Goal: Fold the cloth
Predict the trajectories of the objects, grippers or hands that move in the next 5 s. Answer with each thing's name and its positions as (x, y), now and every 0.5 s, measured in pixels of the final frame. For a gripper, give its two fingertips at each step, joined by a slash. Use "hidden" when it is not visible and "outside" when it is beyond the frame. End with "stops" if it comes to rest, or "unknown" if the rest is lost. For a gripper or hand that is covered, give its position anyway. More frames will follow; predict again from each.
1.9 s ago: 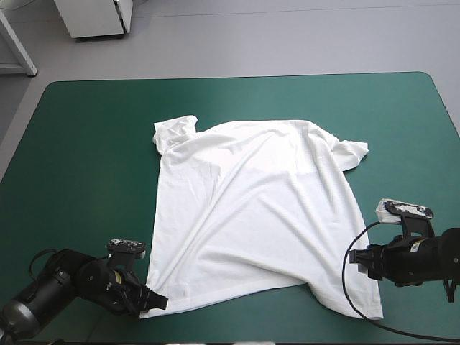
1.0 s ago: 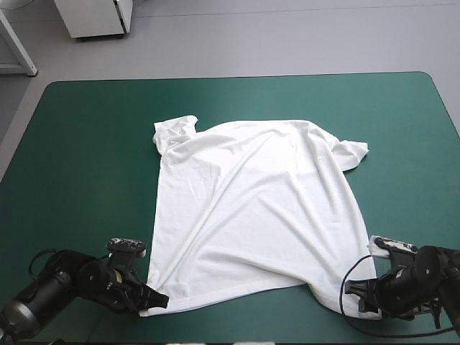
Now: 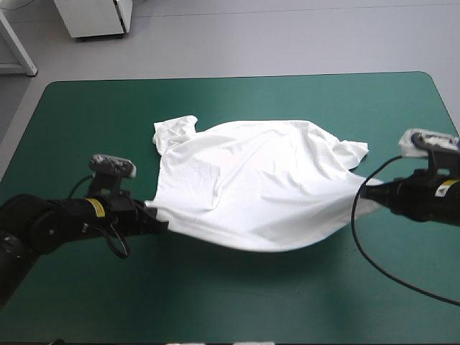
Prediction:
white T-shirt: (258, 184) (252, 122) (244, 135) (240, 130) (249, 55) (242, 69) (249, 119) (254, 184) (248, 205) (247, 209) (248, 209)
left gripper: (153, 212)/(151, 215) (99, 40)/(97, 45) outside outside outside (160, 2)/(158, 6) (160, 104)/(157, 108) (152, 243)/(150, 247) (145, 320)/(143, 323) (140, 325)/(137, 331) (135, 276)/(124, 294)
right gripper: (376, 193)/(378, 197) (417, 33)/(420, 38) outside outside outside (352, 9)/(354, 13) (348, 73)/(350, 76) (355, 231)/(357, 234) (357, 306)/(359, 309) (356, 304)/(359, 309) (363, 254)/(371, 270)

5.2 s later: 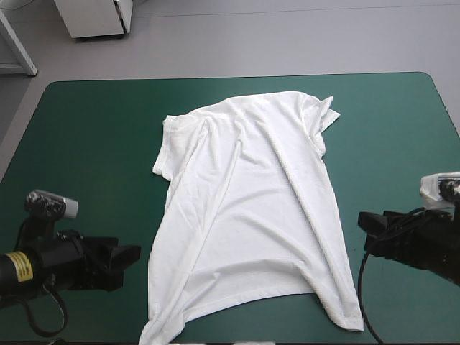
white T-shirt: (248, 209) (248, 209) (248, 209) (248, 209) (248, 209) (248, 209) (248, 209) (249, 209) (249, 183) (246, 156) (243, 129)
left gripper: (132, 252)/(118, 277) (144, 282)/(127, 300) (155, 313)/(135, 324) (167, 333)/(145, 335) (166, 333)/(155, 333) (166, 332)/(161, 333) (167, 331)/(164, 332) (170, 328)/(167, 330) (177, 254)/(173, 256) outside outside
right gripper: (367, 229)/(377, 251) (371, 225)/(382, 246) (376, 221)/(387, 241) (374, 225)/(387, 244) (359, 265)/(374, 278) (348, 291)/(365, 298) (342, 306)/(364, 308) (352, 305)/(356, 307) (339, 243)/(342, 245) outside outside

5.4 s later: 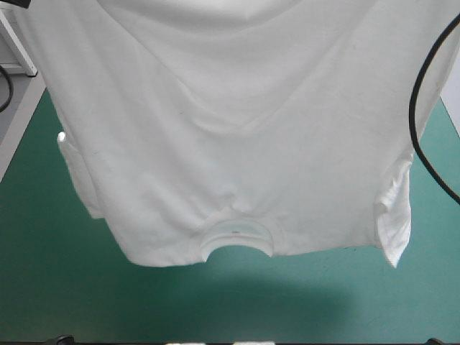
white T-shirt: (241, 108) (237, 102) (233, 95) (234, 102) (237, 154) (244, 191) (241, 203) stops
left gripper: outside outside outside (153, 100)/(150, 101) (143, 211)/(140, 213) (135, 287)/(132, 290) (130, 300)/(127, 302) (136, 283)/(117, 293) (128, 214)/(108, 228) (148, 185)/(129, 184) (155, 181)/(134, 177)
right gripper: outside outside outside (314, 100)/(317, 102) (339, 216)/(343, 217) (357, 281)/(361, 282) (354, 300)/(358, 302) (339, 286)/(365, 286) (357, 220)/(382, 222) (360, 217)/(385, 219) (360, 217)/(386, 219)

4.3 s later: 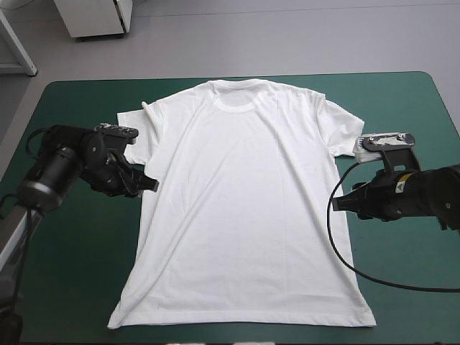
white T-shirt: (241, 204) (241, 204) (241, 204) (241, 204) (241, 204) (241, 204) (241, 204) (237, 191) (245, 149) (246, 127) (247, 107)
left gripper: (143, 193)/(124, 196) (153, 179)/(134, 174) (156, 183)/(135, 179) (155, 182)/(139, 179) (154, 180)/(144, 179) (152, 179)/(149, 179) (154, 178)/(150, 178) (150, 131)/(146, 132) (134, 74)/(131, 76) (137, 69)/(134, 71) (141, 68)/(139, 70)
right gripper: (360, 217)/(385, 219) (360, 217)/(385, 219) (360, 216)/(386, 219) (349, 203)/(372, 205) (338, 190)/(358, 191) (327, 178)/(344, 178) (322, 177)/(327, 177) (325, 128)/(329, 129) (358, 90)/(362, 92) (357, 82)/(360, 84) (352, 77)/(356, 79)

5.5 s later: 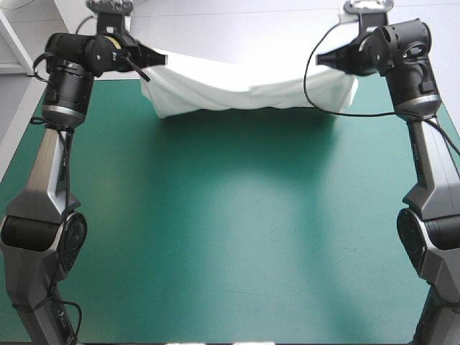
white T-shirt: (248, 86) (252, 133) (256, 180) (253, 204) stops
left gripper: (147, 68)/(144, 70) (149, 152)/(145, 154) (148, 235)/(144, 236) (138, 265)/(133, 267) (141, 201)/(121, 206) (141, 191)/(118, 193) (142, 183)/(119, 182) (143, 185)/(131, 184) (151, 183)/(147, 183) (171, 176)/(166, 175) (181, 173)/(171, 171)
right gripper: (348, 72)/(351, 73) (352, 157)/(355, 159) (358, 237)/(362, 238) (367, 263)/(373, 264) (369, 214)/(395, 216) (374, 206)/(399, 207) (378, 198)/(403, 201) (379, 198)/(404, 201) (380, 198)/(405, 201) stops

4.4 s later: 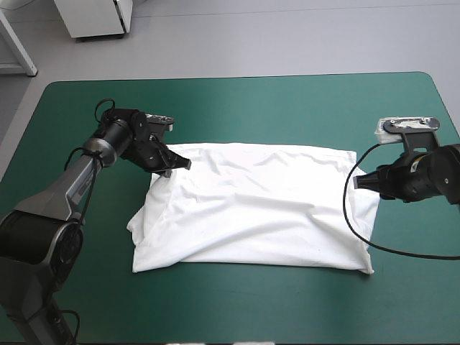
left gripper: (169, 176)/(165, 176) (179, 173)/(170, 172) (190, 171)/(175, 167) (199, 168)/(180, 162) (155, 180)/(136, 179) (147, 188)/(128, 187) (147, 188)/(128, 186) (147, 186)/(128, 185) (147, 186)/(128, 185) (147, 186)/(128, 185) (146, 191)/(126, 189)
right gripper: (382, 198)/(407, 201) (383, 198)/(408, 201) (385, 198)/(409, 201) (386, 198)/(411, 201) (381, 188)/(405, 193) (369, 187)/(391, 191) (352, 184)/(365, 186) (333, 180)/(338, 180) (315, 180)/(326, 180) (297, 180)/(317, 181) (316, 176)/(340, 176)

